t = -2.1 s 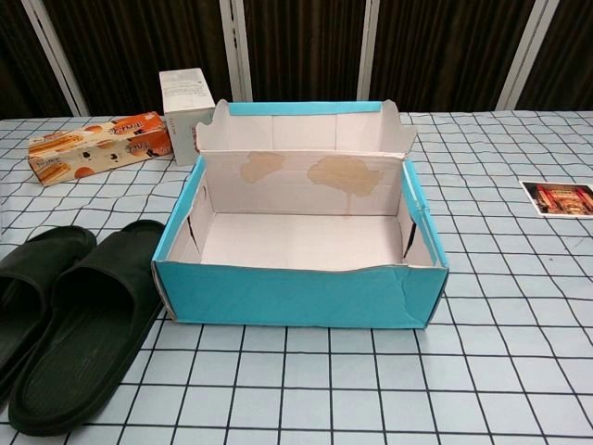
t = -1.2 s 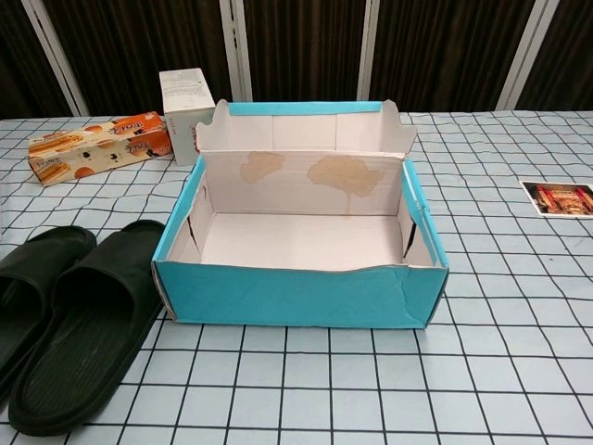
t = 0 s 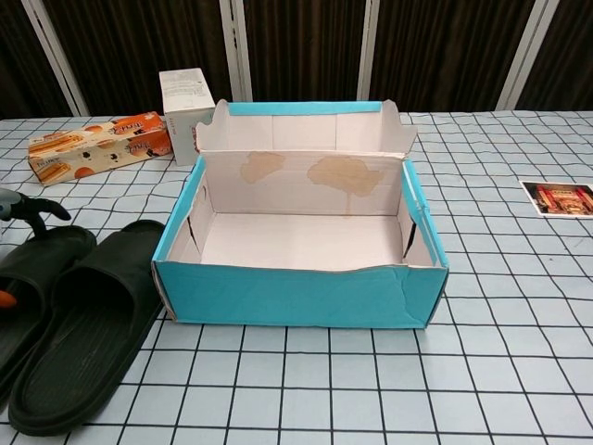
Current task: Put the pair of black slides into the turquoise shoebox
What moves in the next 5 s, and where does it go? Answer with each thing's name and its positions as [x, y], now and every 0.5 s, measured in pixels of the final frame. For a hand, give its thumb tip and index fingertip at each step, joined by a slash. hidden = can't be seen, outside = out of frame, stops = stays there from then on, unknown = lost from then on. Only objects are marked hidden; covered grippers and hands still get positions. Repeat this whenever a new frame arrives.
black slide sandal: [11, 311] [10, 309] [6, 296] [14, 226] [99, 57] [319, 64] [325, 132] [308, 156] [304, 162] [307, 164] [304, 174]
silver five-fingered robot hand: [15, 302]/[43, 236] [18, 298]/[37, 238] [15, 272]/[28, 222] [17, 188]/[32, 154] [115, 5]/[180, 0] [356, 46]/[437, 53] [367, 124]/[437, 138] [342, 154]/[405, 169] [334, 162]/[394, 181] [334, 169]/[398, 195] [329, 181]/[397, 210]

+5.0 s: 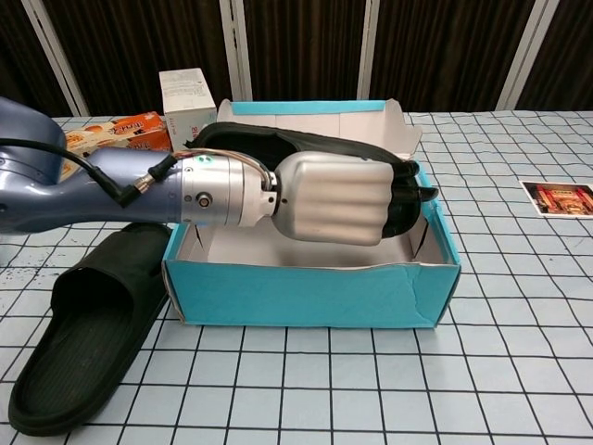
black slide sandal: [304, 174] [299, 176] [307, 182] [309, 182] [298, 176] [300, 189] [306, 191] [312, 193] stops
turquoise shoebox: [311, 222] [310, 216] [315, 214] [319, 211] [307, 209] [302, 216] [310, 218] [319, 219] stops
silver five-fingered robot hand: [329, 181]/[397, 210] [326, 182]/[393, 209] [334, 185]/[400, 204] [335, 185]/[402, 200] [326, 185]/[394, 195] [328, 198]/[397, 210] [334, 201]/[410, 216] [336, 200]/[423, 203] [329, 190]/[425, 184] [233, 148]/[332, 100] [84, 184]/[168, 93]

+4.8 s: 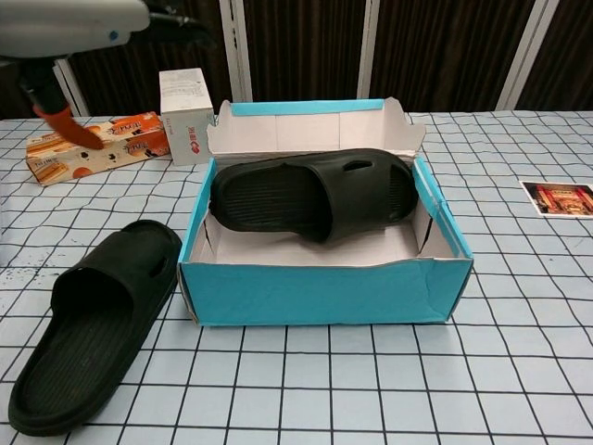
black slide sandal: [95, 324] [95, 324] [104, 322] [115, 322] [115, 322] [115, 322] [115, 322] [107, 325] [88, 304] [42, 232] [156, 82]
silver five-fingered robot hand: [102, 146]/[206, 44] [57, 239]/[110, 167] [80, 262]/[125, 196] [104, 275]/[134, 210] [116, 266]/[135, 200] [126, 275]/[143, 210] [140, 284]/[156, 221] [132, 288]/[150, 232] [107, 259]/[143, 215] [32, 184]/[95, 141] [174, 30]/[259, 5]

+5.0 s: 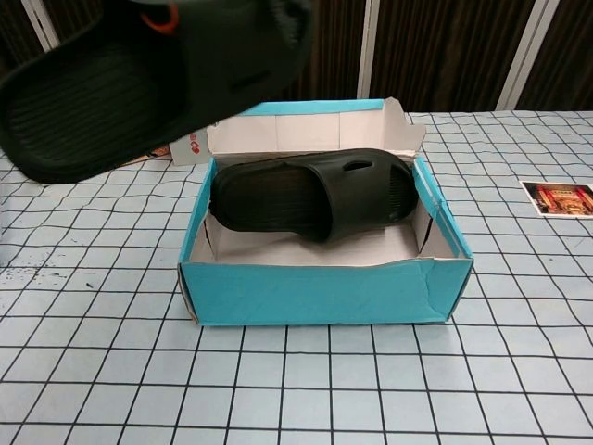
black slide sandal: [314, 194] [314, 194] [314, 194] [314, 195] [310, 199] [317, 199] [318, 200] [316, 202] [311, 193] [300, 199] [302, 202]
black slide sandal: [156, 82] [318, 155] [341, 193] [323, 220] [306, 232] [311, 235] [313, 238] [309, 236] [309, 221] [291, 223] [297, 233]
turquoise shoebox: [322, 219] [322, 219] [322, 219] [321, 220] [314, 222] [319, 223] [319, 224] [316, 224] [311, 221] [293, 227] [297, 230]
silver five-fingered robot hand: [174, 30]/[259, 5] [369, 136]/[462, 144] [394, 190]/[482, 210] [363, 221]/[440, 240] [343, 236]/[414, 263] [352, 243]/[421, 273] [350, 248]/[419, 280] [345, 246]/[432, 271] [343, 218]/[448, 223] [320, 215]/[433, 210] [326, 214]/[437, 199]

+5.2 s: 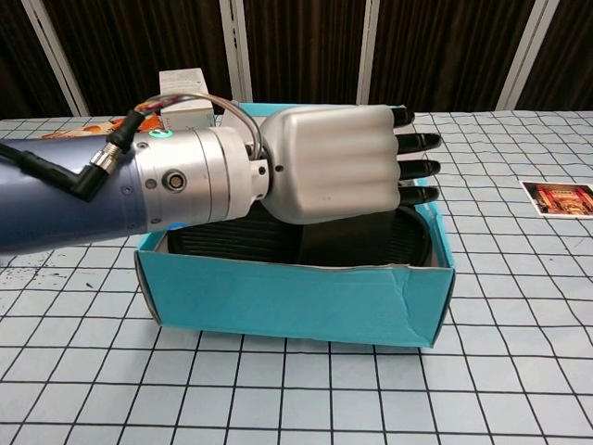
black slide sandal: [299, 236] [295, 250] stops
silver five-fingered robot hand: [329, 213]/[438, 194] [321, 233]/[430, 216] [306, 236]/[412, 232] [283, 222]/[402, 205] [265, 231]/[299, 181] [245, 228]/[264, 185] [237, 242]/[254, 201] [235, 234]/[246, 196] [243, 217]/[241, 183] [260, 211]/[237, 187] [268, 216]/[239, 196]

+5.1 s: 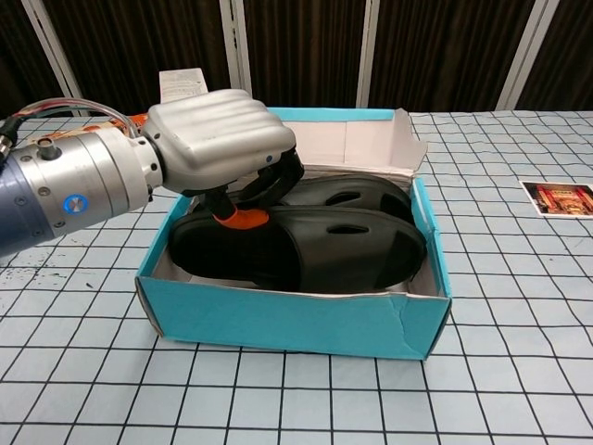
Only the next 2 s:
silver five-fingered robot hand: [269, 218]/[240, 197] [258, 217]/[229, 202] [262, 209]/[235, 185] [130, 156]/[191, 61] outside

